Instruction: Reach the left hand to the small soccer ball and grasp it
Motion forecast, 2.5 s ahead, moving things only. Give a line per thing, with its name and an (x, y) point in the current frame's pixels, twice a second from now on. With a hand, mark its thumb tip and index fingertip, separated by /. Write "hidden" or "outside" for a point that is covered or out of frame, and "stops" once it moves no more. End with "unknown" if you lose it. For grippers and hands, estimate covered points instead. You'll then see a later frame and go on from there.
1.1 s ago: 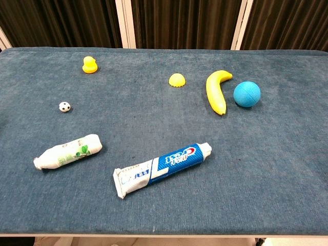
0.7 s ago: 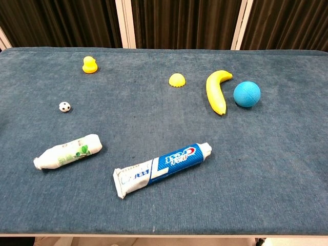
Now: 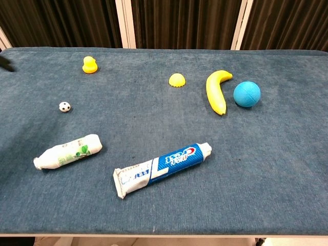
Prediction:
left robot hand: (0, 101)/(14, 71) (49, 95)/(67, 68) (61, 99)/(73, 78) (60, 108)/(68, 93) (62, 111)/(66, 100) (58, 106)/(62, 96)

